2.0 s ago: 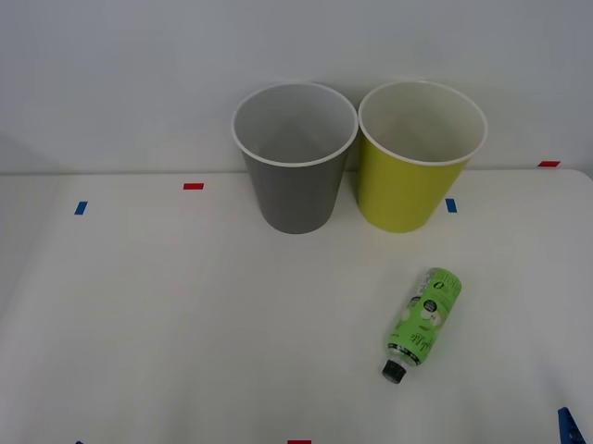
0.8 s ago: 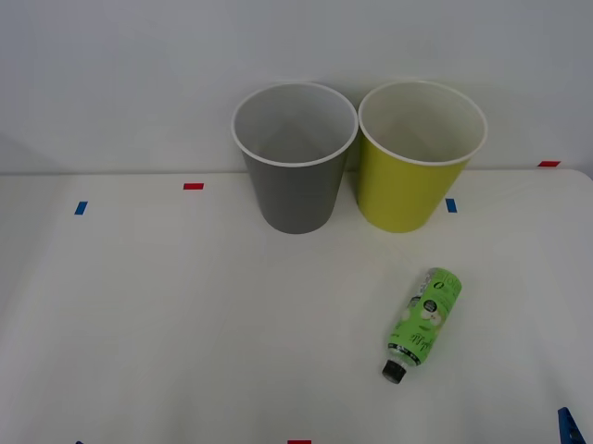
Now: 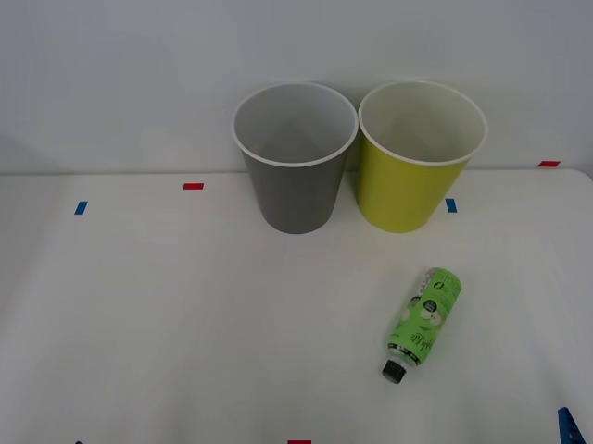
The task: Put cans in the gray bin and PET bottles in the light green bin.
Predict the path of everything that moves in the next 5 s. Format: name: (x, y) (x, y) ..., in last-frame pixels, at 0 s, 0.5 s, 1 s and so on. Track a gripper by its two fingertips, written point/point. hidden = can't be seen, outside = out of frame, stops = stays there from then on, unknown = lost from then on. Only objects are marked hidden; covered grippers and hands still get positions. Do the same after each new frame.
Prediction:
robot's right gripper: (570, 415)/outside (570, 415)/outside (559, 419)/outside (541, 401)/outside (518, 355)/outside (509, 326)/(582, 334) (503, 319)/(577, 332) (501, 315)/(573, 337) (458, 285)/(517, 314) (443, 281)/(499, 315) (428, 272)/(479, 310)

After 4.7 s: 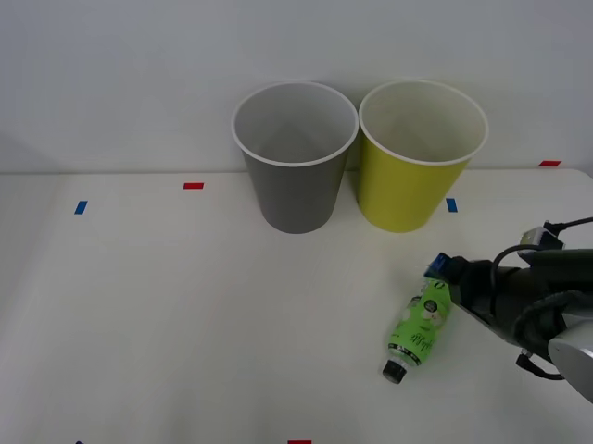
green-labeled PET bottle: (423, 321) (423, 321) (423, 321) (423, 321) (423, 321) (423, 321) (427, 323) (436, 327) (463, 317) (502, 292) (515, 255)
robot's right gripper: (429, 274)/(482, 312) (424, 274)/(475, 310) (417, 278)/(467, 314) (415, 278)/(464, 312) (415, 285)/(465, 320) (408, 285)/(456, 319) (422, 291)/(445, 306) (438, 299)/(444, 303) (456, 283)/(464, 285) (490, 250)/(499, 250) (506, 200)/(515, 200)

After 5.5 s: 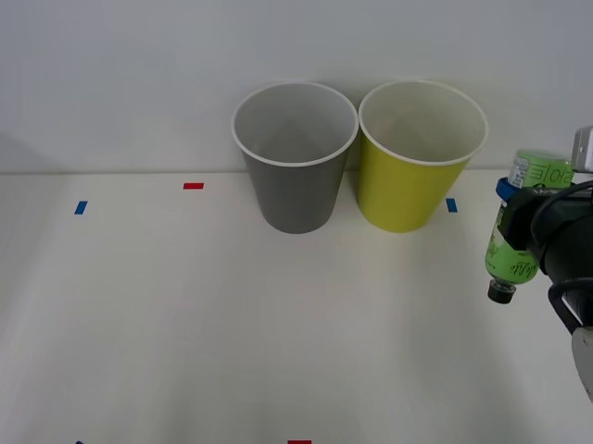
green-labeled PET bottle: (524, 220) (523, 168) (532, 95) (529, 24) (508, 1) (486, 5) (471, 12) (465, 15) (441, 85) (425, 147) (438, 156)
robot's right gripper: (521, 178)/(530, 179) (522, 127)/(533, 128) (533, 50)/(545, 50) outside outside outside outside outside outside outside outside

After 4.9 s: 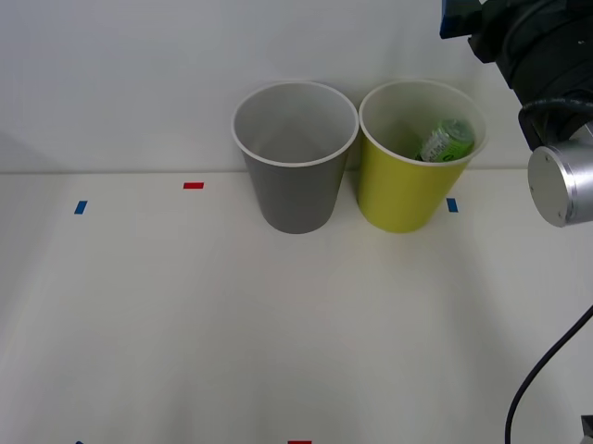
green-labeled PET bottle: (437, 154) (438, 161) (434, 166) (426, 168) (426, 168) (426, 168) (432, 165) (436, 160) (436, 155) (436, 155) (436, 160)
robot's right gripper: outside (507, 43)/outside (523, 109)/outside (520, 180)/outside (504, 230)/outside (501, 259)/outside (529, 332)/outside (559, 382)/outside (568, 408)/outside stops

